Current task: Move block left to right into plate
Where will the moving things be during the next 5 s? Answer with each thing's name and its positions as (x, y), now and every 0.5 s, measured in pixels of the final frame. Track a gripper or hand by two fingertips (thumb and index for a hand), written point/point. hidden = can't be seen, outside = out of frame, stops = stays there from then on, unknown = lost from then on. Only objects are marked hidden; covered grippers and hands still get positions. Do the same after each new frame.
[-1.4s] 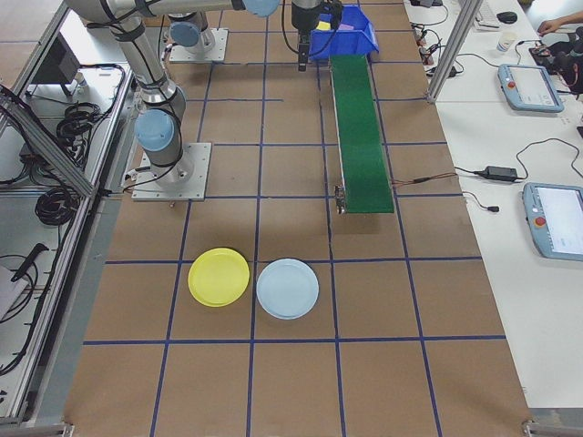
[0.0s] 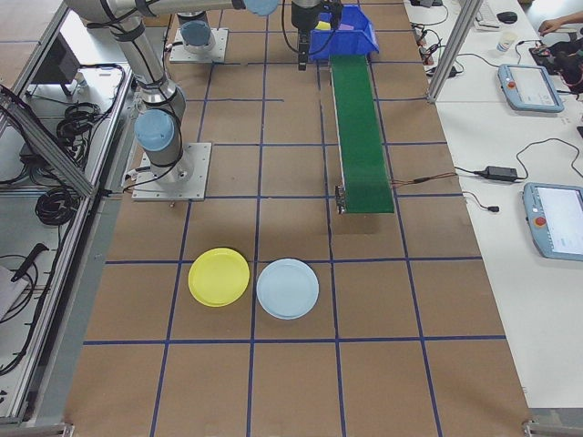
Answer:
yellow block: (323, 27) (323, 27) (323, 27) (323, 27) (323, 27) (323, 27) (323, 27) (323, 27) (325, 21) (331, 21) (339, 24)
robot's left gripper: outside outside (326, 0)/(321, 11) (332, 8)/(323, 19) (330, 14)/(321, 24) (329, 20)/(320, 30) (331, 22)/(323, 32) (329, 30)/(323, 37) (328, 31)/(326, 35) outside/(334, 1) outside/(340, 3)

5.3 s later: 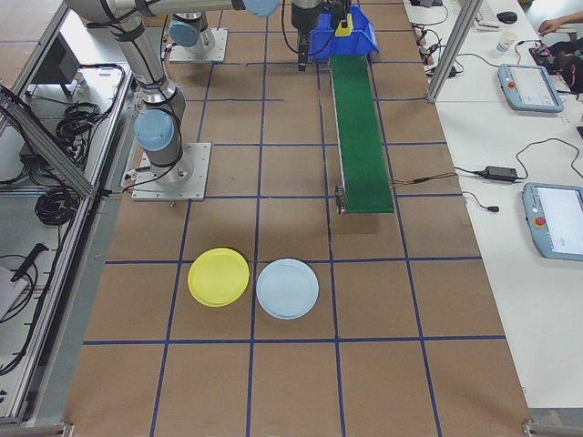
yellow block: (343, 25) (347, 38) (350, 51) (353, 63) (354, 68) (354, 72) (355, 77) (356, 83) (357, 89) (358, 94) (359, 100)
robot's left gripper: (348, 20)/(346, 26) (354, 40)/(352, 45) (357, 43)/(353, 54) (357, 25)/(353, 38) (354, 3)/(350, 16) (349, 12)/(343, 23) (350, 15)/(344, 25) (350, 22)/(344, 32) (350, 33)/(346, 39) (351, 28)/(350, 31) (356, 10)/(354, 14)

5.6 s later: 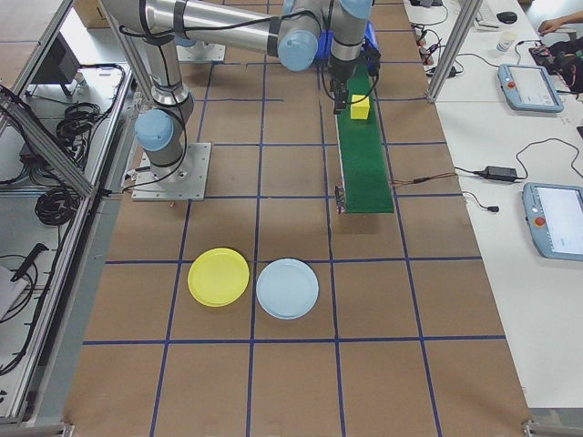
yellow block: (360, 106) (360, 114) (361, 122) (362, 129) (363, 136) (364, 143) (366, 149) (367, 156) (369, 162) (370, 168) (361, 180)
purple block: hidden hidden hidden (354, 68) (354, 73) (355, 79) (356, 84) (358, 89) (359, 96) (360, 102) (361, 108)
human hand: (542, 36)/(538, 33) (542, 36)/(538, 33) (542, 36)/(538, 33) (542, 35)/(538, 32) (540, 34)/(535, 30) (538, 33)/(533, 28) (537, 30)/(532, 26) stops
robot's left gripper: (359, 38)/(355, 46) (359, 39)/(354, 49) (351, 6)/(346, 18) outside outside outside outside stops
robot's right gripper: (335, 93)/(338, 114) (358, 123)/(361, 147) (366, 133)/(367, 157) (369, 135)/(369, 161) (368, 136)/(368, 162) (368, 136)/(368, 162) (368, 137)/(368, 162) (367, 139)/(367, 164) (370, 143)/(370, 168) (372, 154)/(373, 173) (371, 168)/(371, 173)

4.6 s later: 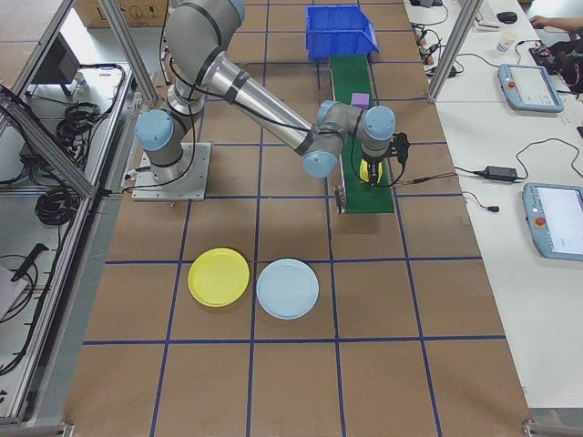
yellow block: (371, 170) (358, 184) (345, 197) (319, 214) (260, 242) (221, 265) (219, 274) stops
purple block: (360, 104) (361, 109) (362, 115) (363, 121) (364, 129) (365, 137) (365, 142) hidden hidden hidden hidden
robot's right gripper: (372, 161)/(372, 172) (371, 170)/(372, 175) (358, 187)/(359, 192) (297, 213)/(298, 219) (238, 244)/(238, 251) (228, 247)/(224, 276) (228, 248)/(224, 279) (260, 230)/(259, 260) (331, 187)/(335, 215) (360, 165)/(362, 191) (367, 162)/(367, 187)

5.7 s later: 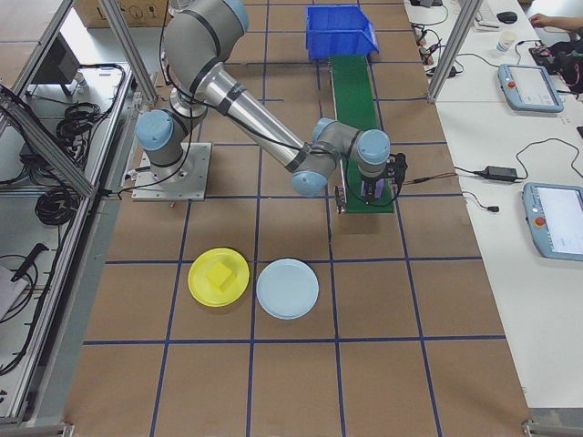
purple block: (373, 187) (375, 189) (347, 216) (319, 242) (300, 257) (281, 272) (278, 275) stops
robot's right gripper: (371, 174)/(370, 192) (374, 188)/(374, 196) (359, 195)/(360, 203) (314, 241)/(315, 250) (278, 258)/(279, 285) (278, 260)/(279, 289) (301, 224)/(304, 253) (320, 143)/(325, 167) (317, 75)/(321, 95) (302, 43)/(307, 62) (300, 51)/(304, 70)

